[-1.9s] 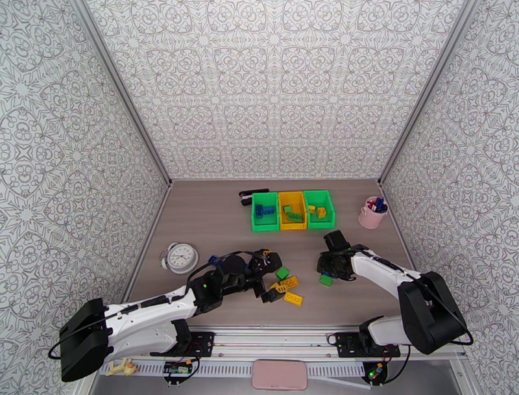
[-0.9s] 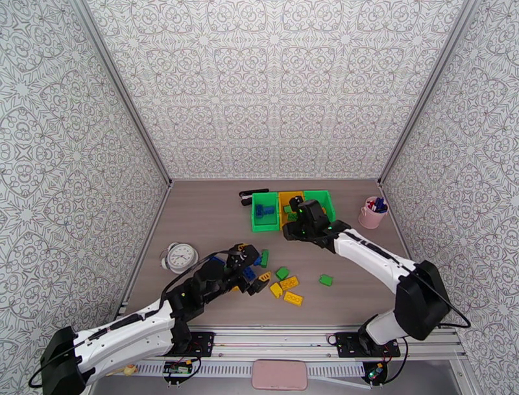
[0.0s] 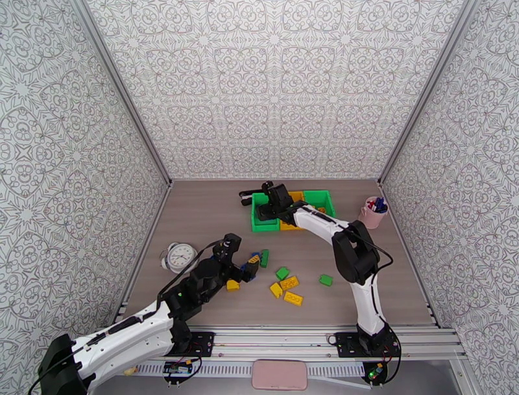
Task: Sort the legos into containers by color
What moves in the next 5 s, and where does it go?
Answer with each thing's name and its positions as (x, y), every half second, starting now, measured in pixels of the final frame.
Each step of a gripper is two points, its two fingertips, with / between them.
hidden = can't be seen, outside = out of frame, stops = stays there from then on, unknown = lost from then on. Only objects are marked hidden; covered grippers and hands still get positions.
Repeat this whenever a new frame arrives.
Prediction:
long blue lego brick: (217, 263) hidden hidden (217, 263) hidden hidden hidden hidden hidden (272, 217) hidden
left gripper: (226, 241)/(258, 257) (218, 247)/(246, 255) (212, 254)/(231, 257) (209, 259)/(222, 259) (211, 261)/(223, 259) (212, 262)/(223, 259) (230, 238)/(240, 236) (250, 219)/(260, 217) (261, 211)/(273, 208) (257, 209)/(274, 208) (258, 217)/(277, 228)
right gripper: (258, 212)/(268, 210) (260, 218)/(275, 208) (263, 228)/(278, 209) (265, 234)/(280, 210) (265, 234)/(280, 210) (266, 234)/(282, 211) (271, 237)/(288, 214) (276, 239)/(294, 216) (280, 238)/(300, 217) (289, 238)/(312, 223) (303, 247)/(327, 240)

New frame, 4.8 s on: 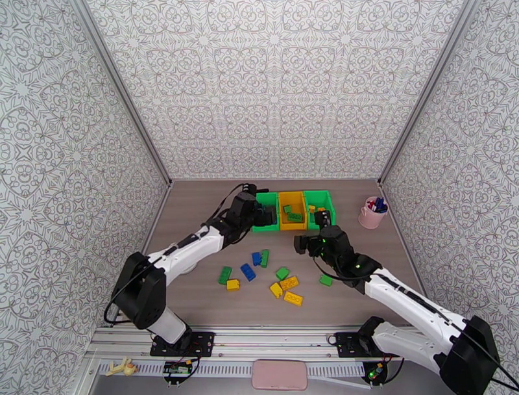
small green lego brick: (325, 280) (325, 280) hidden hidden hidden hidden hidden hidden hidden hidden (294, 210)
left gripper: (253, 208)/(273, 210) (263, 227)/(282, 250) (270, 238)/(287, 271) (271, 239)/(287, 272) (271, 239)/(287, 272) (268, 239)/(285, 272) (264, 239)/(283, 271) (260, 239)/(280, 271) (248, 243)/(269, 267) (232, 249)/(255, 263) (217, 254)/(241, 259)
right gripper: (298, 238)/(322, 230) (309, 256)/(332, 251) (312, 271)/(334, 269) (317, 278)/(332, 278) (319, 279)/(332, 280) (312, 263)/(324, 264) (303, 242)/(314, 242) (294, 221)/(304, 221) (290, 219)/(303, 213) (288, 221)/(304, 210) (286, 223)/(305, 206)

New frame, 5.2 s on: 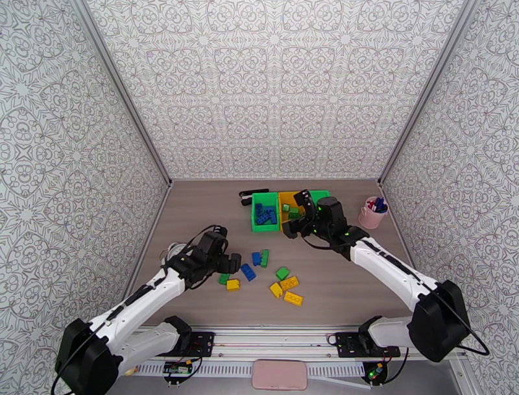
long green lego brick: (225, 276) (225, 276) (225, 276) hidden hidden (270, 217) (290, 204) hidden hidden (285, 214) (285, 214)
left gripper: (212, 256)/(237, 258) (216, 263)/(234, 265) (219, 271)/(232, 272) (226, 264)/(237, 265) (240, 245)/(250, 247) (265, 217)/(275, 219) (285, 204)/(296, 206) (281, 204)/(298, 207) (258, 219)/(280, 237) (246, 231)/(270, 259) (246, 241)/(266, 273)
right gripper: (285, 223)/(305, 205) (283, 227)/(302, 207) (281, 231)/(299, 208) (281, 232)/(299, 209) (284, 233)/(303, 211) (289, 236)/(309, 218) (293, 237)/(314, 219) (294, 236)/(316, 219) (290, 248)/(308, 229) (286, 259)/(301, 240) (281, 268)/(294, 255)

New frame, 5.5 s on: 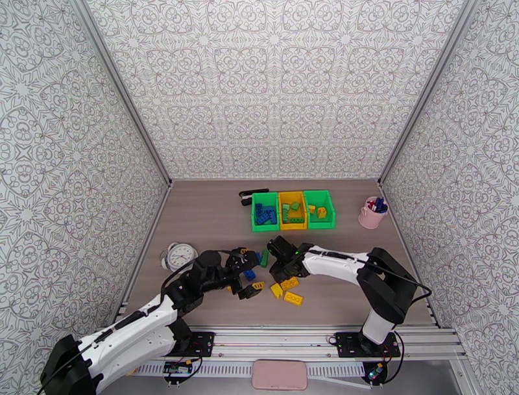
left gripper: (246, 250)/(264, 285) (247, 248)/(267, 280) (248, 245)/(271, 274) (248, 242)/(274, 269) (241, 243)/(269, 265) (219, 254)/(251, 256) (221, 275)/(244, 275) (224, 283)/(242, 283) (226, 284)/(238, 284) (238, 265)/(249, 265) (249, 245)/(260, 246)
right gripper: (277, 276)/(287, 269) (281, 254)/(291, 248) (286, 230)/(296, 226) (288, 210)/(299, 207) (283, 209)/(298, 203) (285, 223)/(305, 207) (284, 234)/(301, 214) (283, 235)/(299, 215) (283, 236)/(299, 215) (287, 237)/(306, 218) (292, 238)/(312, 220)

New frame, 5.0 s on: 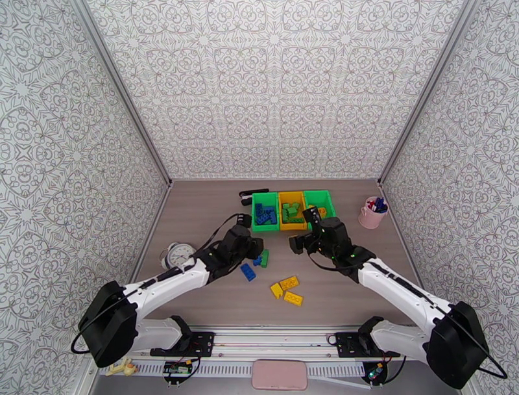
left gripper: (249, 245)/(260, 246) (268, 223)/(280, 225) (293, 207)/(304, 209) (307, 201)/(318, 203) (305, 201)/(320, 205) (279, 210)/(298, 221) (256, 229)/(276, 253) (250, 250)/(266, 286) (254, 254)/(267, 291) stops
right gripper: (292, 238)/(312, 220) (298, 241)/(320, 227) (310, 238)/(335, 229) (314, 241)/(341, 234) (316, 243)/(343, 236) (306, 252)/(329, 242) (290, 266)/(309, 253) (282, 280)/(297, 266) (286, 283)/(301, 272) (288, 283)/(304, 274) (294, 282)/(308, 275)

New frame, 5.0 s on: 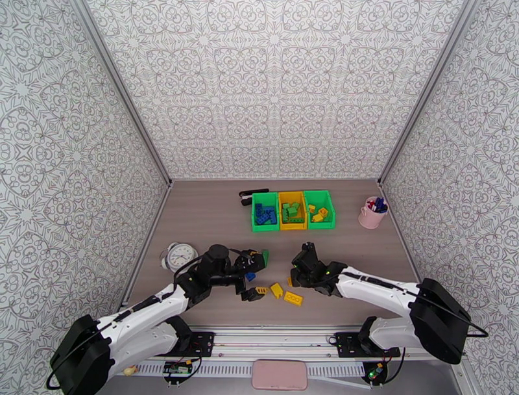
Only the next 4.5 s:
long dark yellow lego brick: (293, 281) hidden hidden hidden hidden hidden hidden hidden (316, 206) (317, 205)
left gripper: (254, 254)/(267, 290) (253, 251)/(265, 289) (254, 251)/(265, 289) (255, 251)/(265, 289) (250, 246)/(266, 280) (245, 242)/(265, 272) (241, 240)/(264, 268) (238, 238)/(262, 265) (235, 233)/(259, 258) (238, 229)/(263, 242)
right gripper: (294, 282)/(308, 275) (285, 284)/(300, 276) (285, 284)/(297, 280) (286, 283)/(298, 279) (288, 263)/(299, 259) (293, 242)/(303, 238) (302, 217)/(312, 214) (307, 202)/(320, 199) (309, 205)/(326, 199) (313, 219)/(333, 207)

